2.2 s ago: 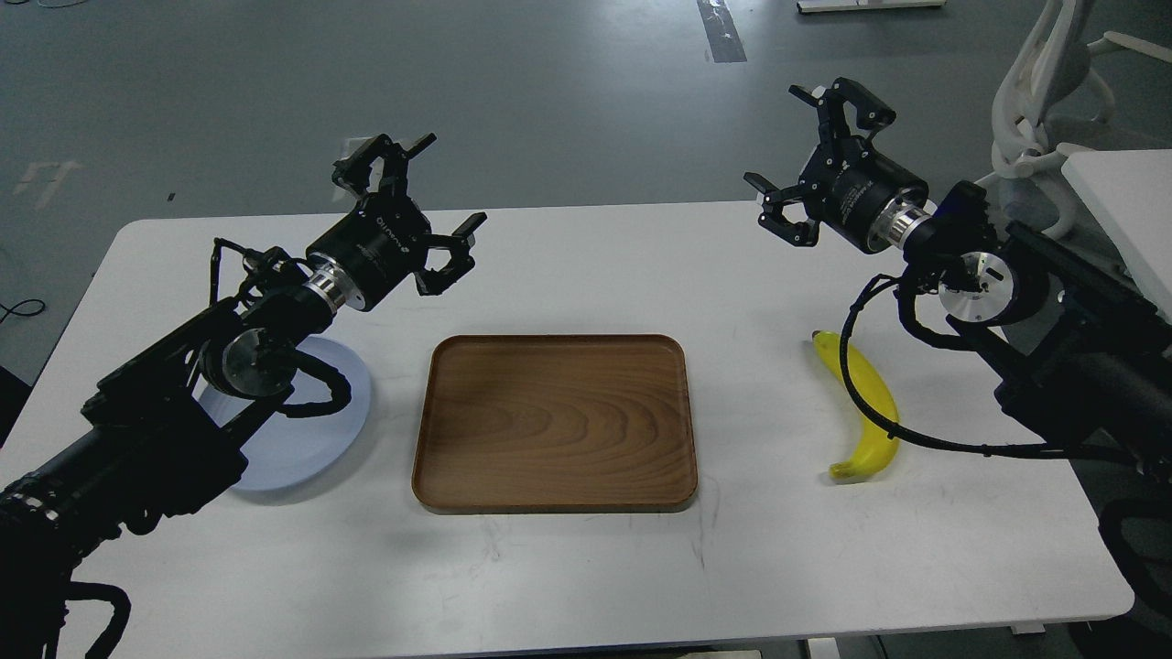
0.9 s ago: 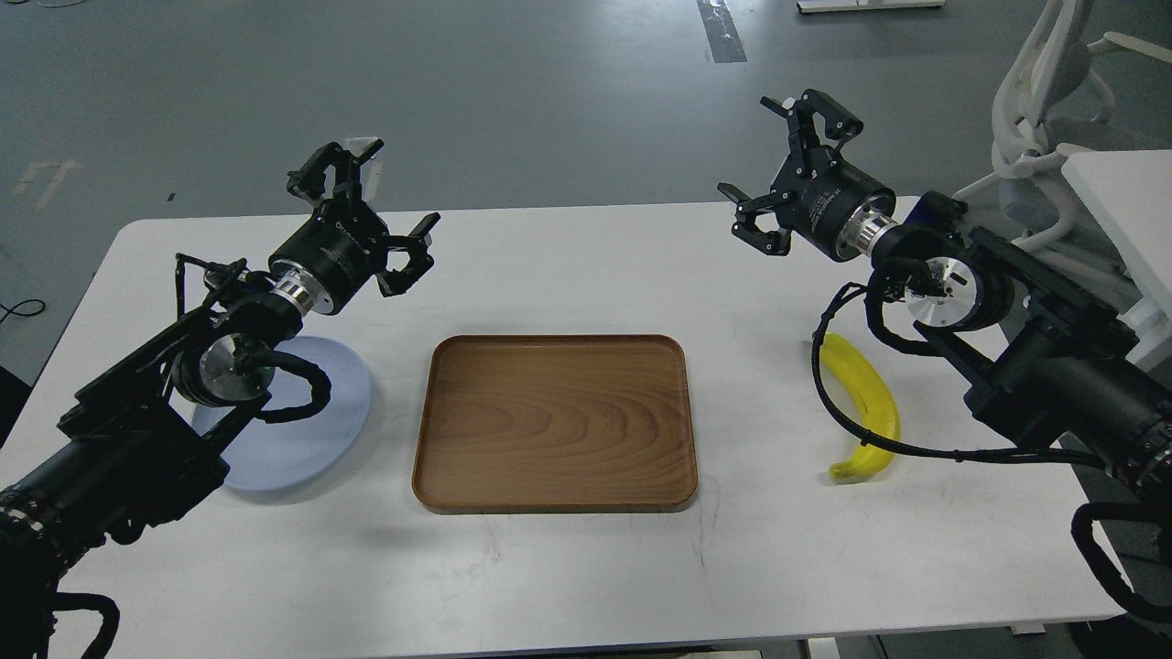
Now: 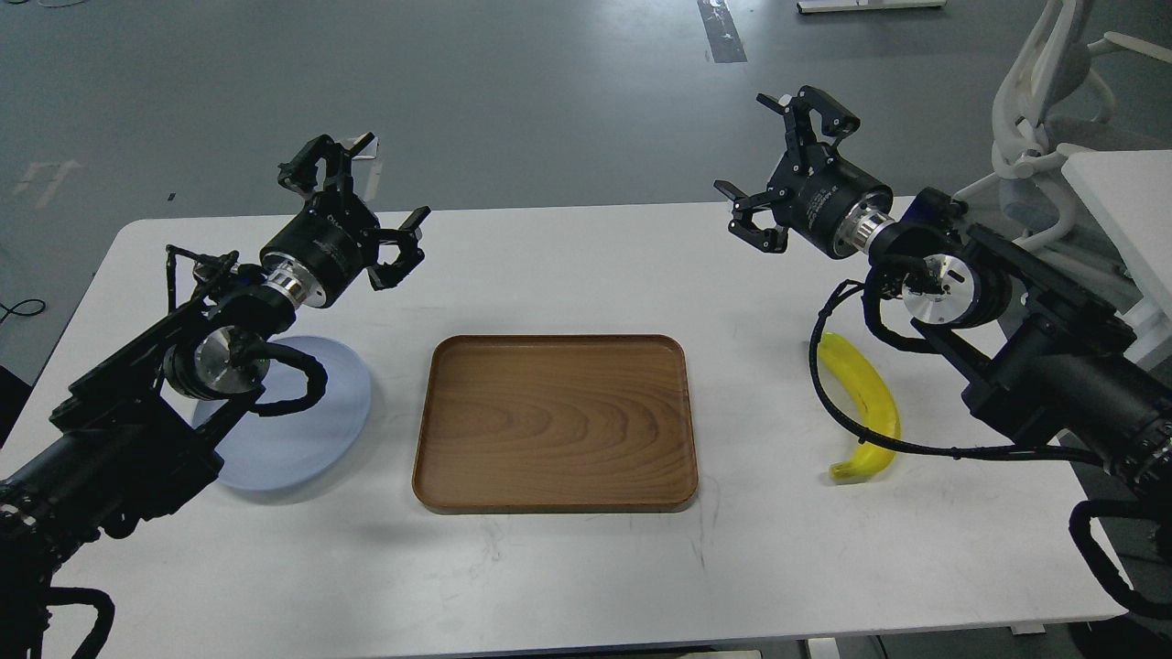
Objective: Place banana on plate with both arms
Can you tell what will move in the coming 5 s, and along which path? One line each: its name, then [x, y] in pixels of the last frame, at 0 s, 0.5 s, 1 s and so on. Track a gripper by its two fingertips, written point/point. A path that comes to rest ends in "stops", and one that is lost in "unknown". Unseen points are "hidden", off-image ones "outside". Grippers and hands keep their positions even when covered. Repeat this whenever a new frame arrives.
light blue plate: [282, 414] [282, 414] [282, 414] [282, 414] [282, 414] [278, 417] [269, 425] [312, 353] [430, 366] [548, 413] [558, 416]
robot's left gripper: [362, 132]/[418, 198] [365, 103]/[363, 162] [315, 253]/[256, 246] [224, 354]/[157, 344] [222, 384]/[161, 379] [205, 400]/[187, 399] [192, 406]/[192, 406] [220, 316]/[220, 316] [414, 305]/[414, 305] [488, 359]/[488, 359] [496, 360]/[496, 360]
robot's right gripper: [763, 100]/[722, 178] [766, 102]/[725, 181] [769, 110]/[728, 187] [767, 120]/[727, 196] [770, 123]/[730, 199] [771, 126]/[732, 202] [773, 135]/[733, 210] [786, 117]/[745, 193] [811, 73]/[763, 151] [845, 64]/[794, 142] [847, 65]/[795, 143]

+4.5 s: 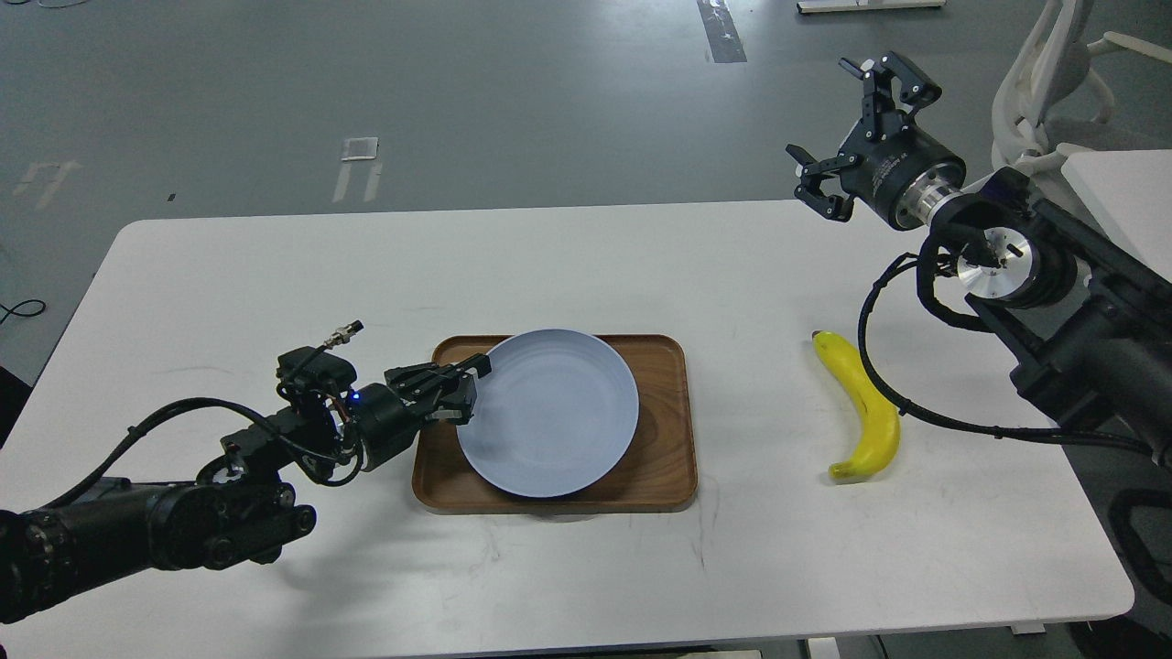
light blue plate: [548, 414] [559, 416] [570, 418] stops
yellow banana: [868, 405] [868, 405] [868, 405] [868, 405] [869, 405] [870, 406] [799, 395] [677, 376] [622, 382] [614, 391] [606, 401]
robot's left gripper: [489, 360]/[489, 360] [499, 360]/[499, 360] [521, 346]/[471, 332] [396, 118]/[379, 169] [308, 79]/[339, 155] [291, 68]/[324, 145] [296, 71]/[328, 147] [285, 70]/[317, 146] [274, 73]/[307, 148] [262, 72]/[295, 148] [282, 75]/[316, 150]
robot's right gripper: [846, 64]/[794, 142] [847, 65]/[795, 143] [846, 70]/[796, 148] [837, 180]/[859, 241] [866, 364]/[926, 347] [854, 401]/[872, 395] [790, 345]/[793, 343] [637, 356]/[639, 353] [616, 381]/[622, 371] [593, 416]/[622, 362] [568, 179]/[620, 190]

